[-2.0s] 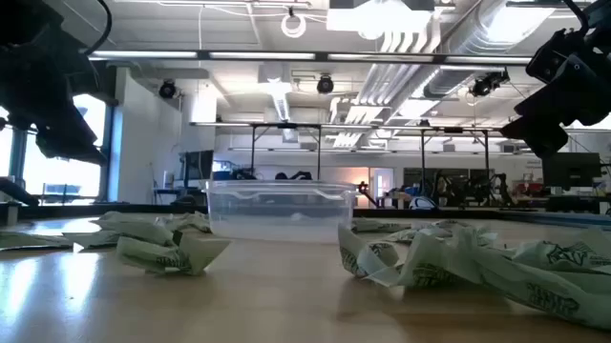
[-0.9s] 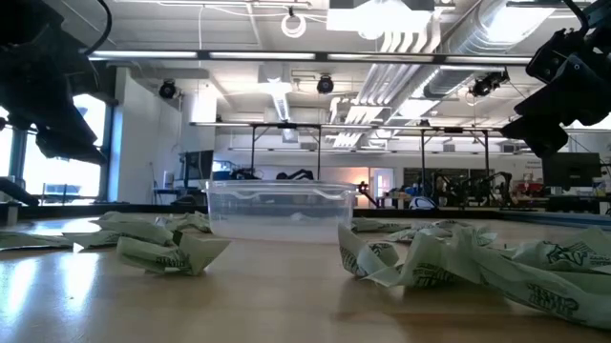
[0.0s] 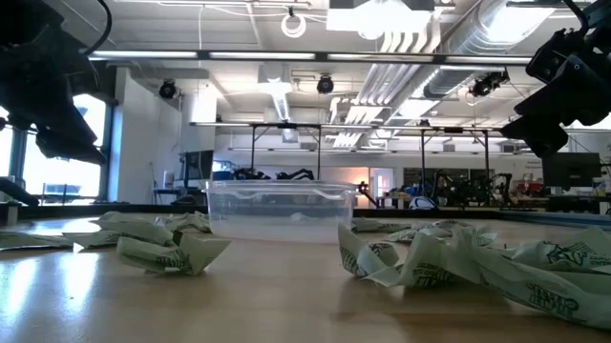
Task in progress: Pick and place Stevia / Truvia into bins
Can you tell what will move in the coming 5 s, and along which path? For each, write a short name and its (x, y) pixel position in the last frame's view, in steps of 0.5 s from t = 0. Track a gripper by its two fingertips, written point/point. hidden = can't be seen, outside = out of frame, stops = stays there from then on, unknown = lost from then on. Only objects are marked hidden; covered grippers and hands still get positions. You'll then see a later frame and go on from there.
robot's left gripper: (104, 163)/(96, 139) (140, 106)/(143, 56) (152, 91)/(152, 42) (150, 98)/(151, 52) (146, 106)/(149, 60) (146, 105)/(150, 59) (147, 99)/(152, 50) (178, 40)/outside (189, 63)/(187, 6) (183, 81)/(184, 23) (178, 93)/(182, 37)
robot's right gripper: (516, 113)/(501, 133) (491, 126)/(483, 132) (487, 130)/(481, 130) (488, 129)/(481, 130) (488, 129)/(481, 130) (488, 129)/(481, 130) (478, 104)/(473, 108) outside/(487, 7) (451, 64)/(453, 88) (467, 208)/(459, 207) (453, 244)/(443, 242)

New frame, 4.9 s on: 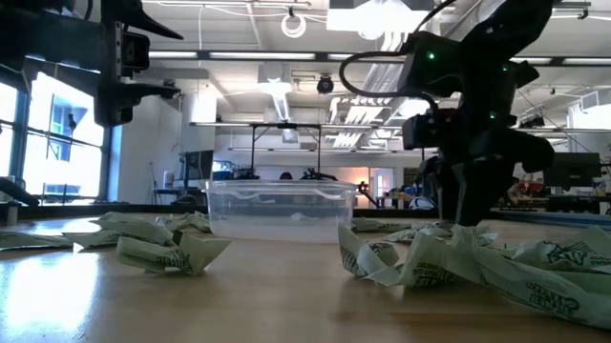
green stevia packet: (451, 227) (439, 201) (314, 147) (284, 222) stops
green stevia packet: hidden hidden hidden hidden hidden hidden hidden (124, 172) (240, 162) (270, 193) (270, 227)
robot's left gripper: (179, 90)/(182, 34) (177, 99)/(182, 44) (180, 104)/(185, 52) (130, 136)/(139, 77) outside outside outside (51, 217)/(56, 216) (258, 159)/(258, 155) (236, 166)/(241, 144) (202, 167)/(215, 161)
robot's right gripper: (458, 242)/(445, 240) (423, 199)/(422, 199) (293, 131)/(293, 131) (308, 138)/(306, 153) (425, 165)/(415, 165) (436, 177)/(426, 175) (440, 179)/(430, 176) (423, 128)/(421, 125) (438, 107)/(437, 110) (452, 111)/(451, 111) (435, 119)/(441, 119)

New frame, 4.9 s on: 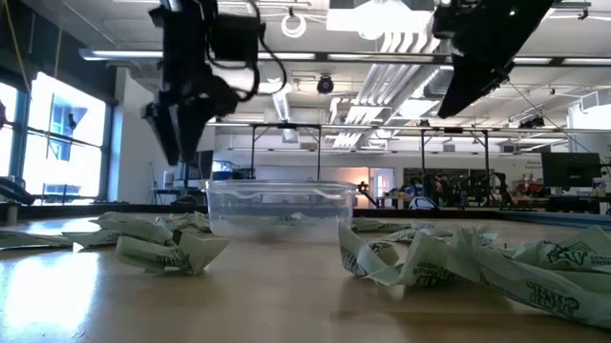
green stevia packet: (181, 221) (181, 221) (182, 221) (189, 214) (217, 178) (244, 154) (265, 180) (267, 212) stops
green stevia packet: (383, 227) (383, 227) (383, 227) (383, 227) (383, 227) (383, 227) (383, 227) (382, 227) (378, 226) (350, 221) (317, 216)
robot's left gripper: (176, 166)/(192, 163) (205, 158)/(201, 152) (179, 194)/(199, 190) (179, 222)/(198, 223) (167, 222)/(168, 222) (271, 140)/(272, 137) (256, 184)/(263, 170) (200, 110)/(209, 86) (162, 72)/(167, 58) (132, 74)/(133, 67) (171, 138)/(172, 135)
robot's right gripper: (440, 117)/(446, 117) (410, 160)/(409, 162) (403, 162)/(406, 163) (400, 161)/(405, 162) (404, 163)/(409, 164) (416, 132)/(419, 134) (418, 133)/(411, 138) (397, 213)/(389, 205) (385, 237)/(383, 235) (350, 178)/(350, 178) (294, 170)/(294, 171)

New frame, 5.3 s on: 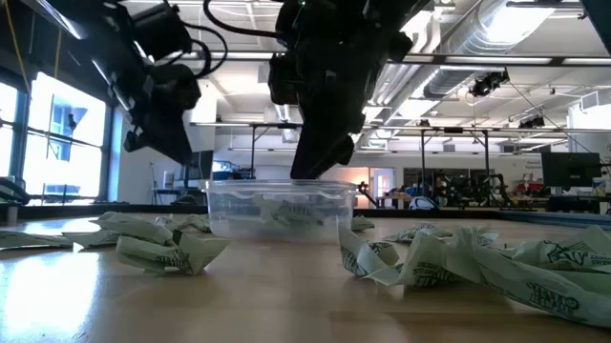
green stevia packet: (208, 219) (217, 209) (226, 199) (261, 153) (289, 170) (288, 209) stops
green stevia packet: (355, 223) (355, 223) (355, 223) (355, 223) (355, 223) (355, 223) (355, 223) (355, 223) (345, 208) (314, 160) (318, 212)
robot's left gripper: (189, 165)/(194, 157) (197, 204)/(217, 192) (209, 223)/(222, 224) (289, 118)/(291, 113) (276, 170)/(286, 158) (236, 109)/(246, 95) (185, 122)/(186, 116) (180, 147)/(182, 140) (185, 152)/(189, 143) (126, 166)/(139, 158) (104, 184)/(131, 176)
robot's right gripper: (294, 175)/(296, 184) (349, 136)/(351, 134) (419, 111)/(424, 111) (462, 113)/(461, 114) (467, 145)/(446, 146) (376, 151)/(377, 155) (343, 198)/(343, 195) (356, 229)/(357, 227) (345, 202)/(345, 203) (315, 161)/(314, 163) (330, 157)/(327, 160)

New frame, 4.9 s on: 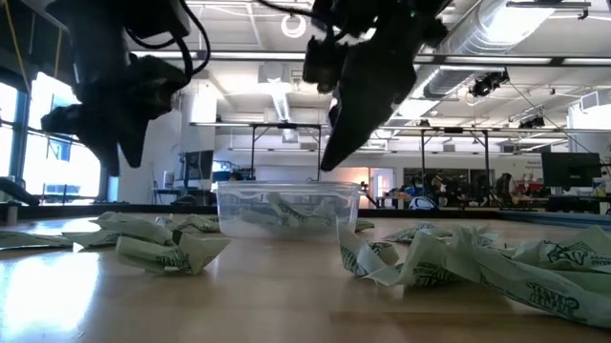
green stevia packet: (119, 222) (119, 222) (138, 220) (229, 212) (256, 212) stops
green stevia packet: (424, 232) (424, 232) (424, 232) (424, 232) (424, 232) (424, 232) (424, 232) (433, 229) (393, 219) (320, 202) (305, 202)
robot's left gripper: (114, 176)/(138, 167) (103, 227)/(134, 225) (125, 232)/(128, 232) (278, 153)/(279, 152) (246, 168)/(252, 153) (198, 94)/(200, 76) (199, 76)/(203, 61) (200, 76)/(206, 62) (191, 86)/(194, 75) (126, 168)/(131, 164) (125, 163)/(124, 158)
robot's right gripper: (326, 161)/(321, 169) (349, 163)/(346, 161) (349, 134)/(348, 130) (405, 111)/(407, 107) (493, 185)/(458, 179) (455, 229)/(409, 215) (446, 235)/(408, 226) (447, 247)/(423, 244) (375, 158)/(374, 158) (319, 158)/(317, 162) (325, 150)/(315, 154)

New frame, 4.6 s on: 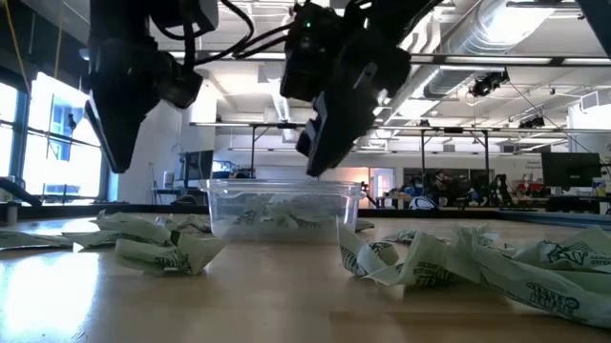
green stevia packet: (113, 220) (113, 221) (113, 222) (125, 222) (189, 215) (253, 209) (304, 204) stops
green stevia packet: (472, 236) (472, 236) (472, 236) (472, 236) (472, 236) (472, 236) (472, 236) (468, 236) (434, 213) (357, 139) (330, 198)
robot's left gripper: (120, 172)/(125, 169) (122, 167)/(121, 162) (115, 196)/(136, 191) (109, 235)/(116, 240) (200, 159)/(201, 158) (267, 184)/(277, 171) (211, 110)/(222, 79) (178, 86)/(182, 66) (161, 95)/(161, 87) (172, 139)/(177, 131) (158, 166)/(144, 156)
robot's right gripper: (310, 164)/(306, 169) (342, 149)/(330, 150) (445, 173)/(429, 166) (444, 167)/(432, 161) (435, 142)/(430, 137) (464, 143)/(453, 142) (496, 177)/(451, 175) (490, 249)/(438, 238) (473, 236)/(472, 236) (350, 143)/(350, 144) (357, 158)/(345, 168)

